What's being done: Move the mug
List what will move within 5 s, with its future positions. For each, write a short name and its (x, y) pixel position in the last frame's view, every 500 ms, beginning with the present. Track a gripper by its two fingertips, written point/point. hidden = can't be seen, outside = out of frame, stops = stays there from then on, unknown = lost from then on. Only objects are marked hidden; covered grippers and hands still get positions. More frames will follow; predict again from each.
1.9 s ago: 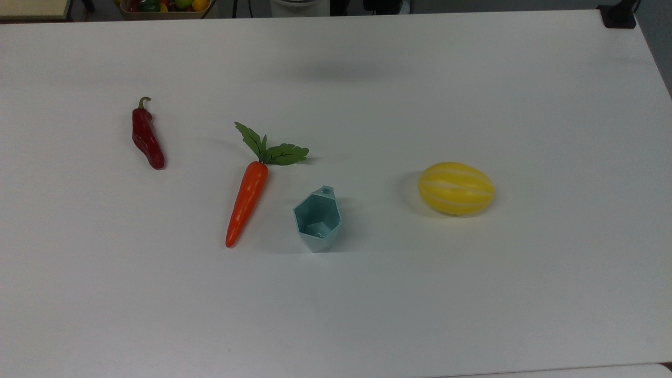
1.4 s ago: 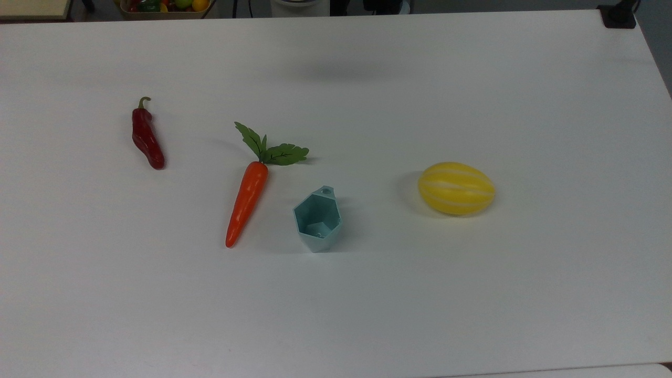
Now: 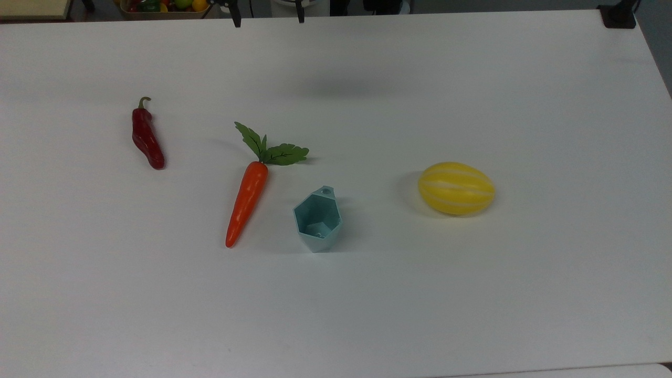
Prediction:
teal hexagonal mug: (318, 219) (318, 219) (318, 219) (318, 219) (318, 219) (318, 219) (318, 220) (319, 224) (319, 233) (316, 233) (306, 202)
gripper: (241, 24)/(298, 19) (263, 72)/(319, 72) (286, 116)/(339, 122) (300, 158)/(350, 168) (302, 185)/(350, 195) (307, 196)/(349, 204) (313, 202)/(342, 207) (320, 210)/(338, 213) (323, 211)/(334, 213) (321, 212)/(333, 214) (310, 187)/(323, 190)

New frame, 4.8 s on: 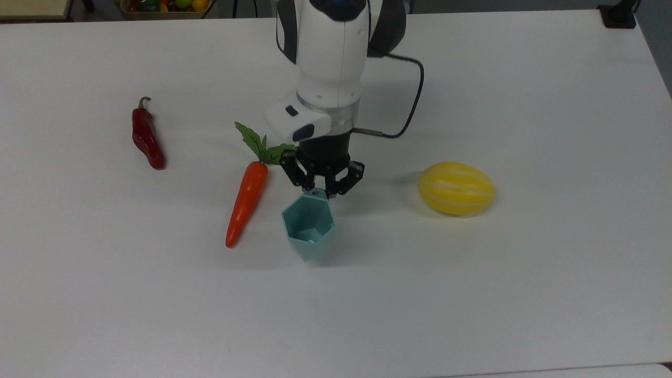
teal hexagonal mug: (310, 225) (297, 156) (293, 71) (294, 49) (293, 79) (292, 91) stops
gripper: (314, 204)/(327, 206) (303, 130)/(317, 133) (288, 46)/(301, 45) (285, 26)/(296, 24) (284, 61)/(295, 59) (285, 73)/(295, 72) (282, 73)/(299, 71) (269, 67)/(310, 65) (259, 31)/(308, 31) outside outside

